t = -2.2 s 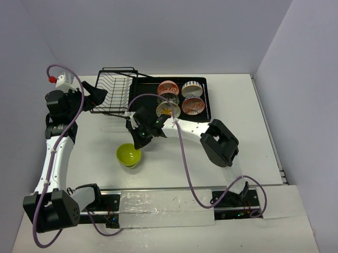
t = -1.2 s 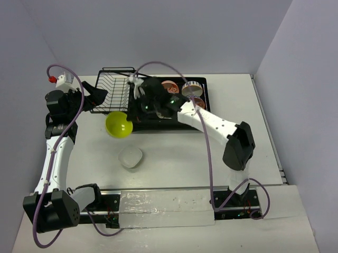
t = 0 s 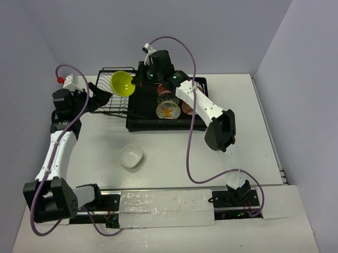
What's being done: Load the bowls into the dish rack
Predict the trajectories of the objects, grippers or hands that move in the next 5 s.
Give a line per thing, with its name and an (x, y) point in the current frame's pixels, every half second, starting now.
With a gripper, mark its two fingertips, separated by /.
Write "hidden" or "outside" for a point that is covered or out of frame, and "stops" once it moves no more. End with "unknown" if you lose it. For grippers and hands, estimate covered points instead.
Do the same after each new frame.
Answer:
round lime green bowl: (123, 84) (132, 88) (140, 86) (147, 85) (155, 84) (157, 86) (158, 85) (159, 85) (160, 85) (158, 86) (152, 86)
black dish rack with patterned bowls: (154, 101) (154, 101) (154, 101) (154, 101) (154, 101) (155, 101) (158, 101) (160, 101) stops
robot's left gripper: (98, 99)/(111, 93) (108, 101)/(119, 97) (116, 101)/(126, 99) (123, 101)/(133, 100) (125, 104)/(136, 103) (127, 104)/(139, 104) (132, 105)/(144, 106) (134, 106)/(146, 107) (135, 106)/(150, 108) (132, 108)/(149, 109) (121, 103)/(138, 102)
robot's right gripper: (132, 81)/(133, 81) (143, 87)/(143, 87) (148, 84)/(149, 84) (157, 83)/(158, 83) (165, 83)/(166, 83) (167, 84)/(168, 84) (168, 84)/(169, 84) (169, 83)/(169, 83) (169, 84)/(169, 84) (168, 84)/(168, 84) (163, 85)/(164, 85)

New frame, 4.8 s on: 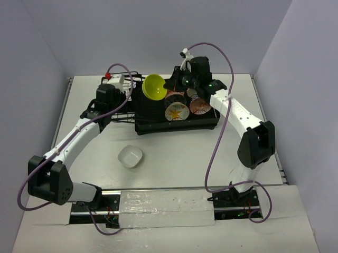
round lime green bowl: (155, 87) (147, 84) (129, 87) (120, 91) (116, 100) (117, 102) (120, 107) stops
robot's left gripper: (124, 104)/(141, 103) (113, 101)/(130, 99) (93, 99)/(111, 93) (92, 99)/(110, 93) (90, 100)/(108, 93) (91, 100)/(109, 94) (93, 102)/(110, 96) (92, 102)/(109, 96) (89, 102)/(106, 95) (76, 102)/(93, 92) (75, 103)/(91, 92)
robot's right gripper: (165, 85)/(165, 85) (156, 82)/(157, 82) (137, 87)/(138, 86) (127, 90)/(128, 90) (124, 98)/(125, 98) (123, 100)/(125, 99) (122, 99)/(126, 98) (124, 94)/(130, 94) (125, 91)/(130, 89) (118, 108)/(123, 105) (112, 112)/(117, 109)

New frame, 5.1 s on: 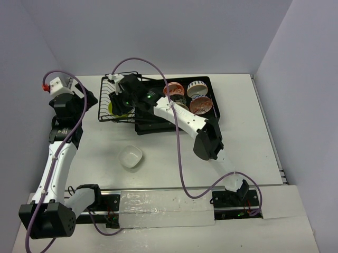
round lime green bowl: (120, 107) (121, 107) (121, 107) (121, 107) (120, 102) (121, 99) (120, 102) (126, 97) (131, 92) stops
robot's left gripper: (75, 103)/(91, 92) (76, 103)/(92, 92) (77, 103)/(93, 93) (78, 103)/(94, 92) stops
robot's right gripper: (112, 112)/(117, 109) (108, 112)/(114, 108) (107, 113)/(113, 108) (109, 113)/(114, 108) (114, 111)/(120, 106) (118, 109)/(121, 107) (117, 110)/(118, 109) (132, 95)/(132, 95) (140, 99)/(140, 99) (143, 99)/(143, 99) (141, 117)/(143, 115)

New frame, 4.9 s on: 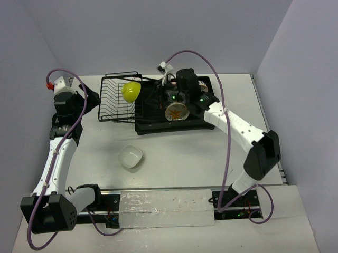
robot's left gripper: (81, 103)/(97, 94) (67, 106)/(81, 93) (61, 108)/(75, 94) (61, 108)/(75, 94) (62, 107)/(77, 94) (63, 107)/(77, 94) (63, 107)/(77, 94) stops
robot's right gripper: (145, 102)/(146, 101) (141, 155)/(143, 151) (133, 167)/(135, 163) (130, 172)/(132, 167) (128, 174)/(130, 169) (123, 170)/(125, 164) (125, 171)/(127, 165) (126, 167)/(128, 161) (129, 167)/(130, 162) (128, 163)/(128, 162) (123, 156)/(123, 155)

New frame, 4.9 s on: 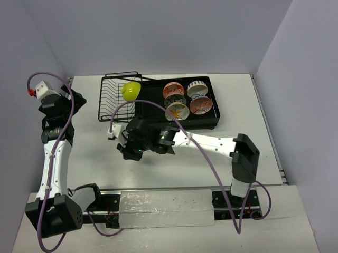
square green bowl with white interior: hidden (115, 125) (109, 95) (120, 96) (124, 99) (126, 101) (127, 101) (129, 102) (130, 104) (130, 107) (131, 108)
robot's right gripper: (124, 158)/(125, 157) (108, 133)/(109, 131) (103, 101)/(104, 100) (114, 97)/(115, 96) (118, 100)/(119, 100) (122, 100)/(123, 100) (125, 100)/(125, 100) (127, 102)/(127, 102) (131, 106)/(132, 106) (133, 109)/(133, 109) (134, 112)/(135, 111)

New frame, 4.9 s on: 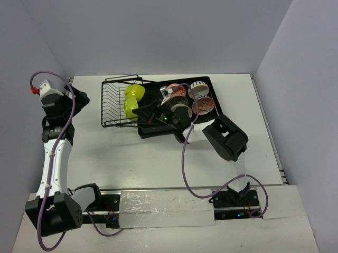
square green bowl with white interior: (131, 108) (131, 109) (133, 110) (127, 111) (122, 112) stops
robot's right gripper: (133, 110)/(134, 110) (135, 113)/(136, 112) (138, 113)/(139, 112) (139, 113)/(140, 112) (140, 113)/(142, 111) (141, 113)/(142, 111) (131, 97)/(136, 94) (116, 112)/(122, 108) (113, 117)/(119, 112) (111, 117)/(117, 112) (111, 118)/(115, 113)

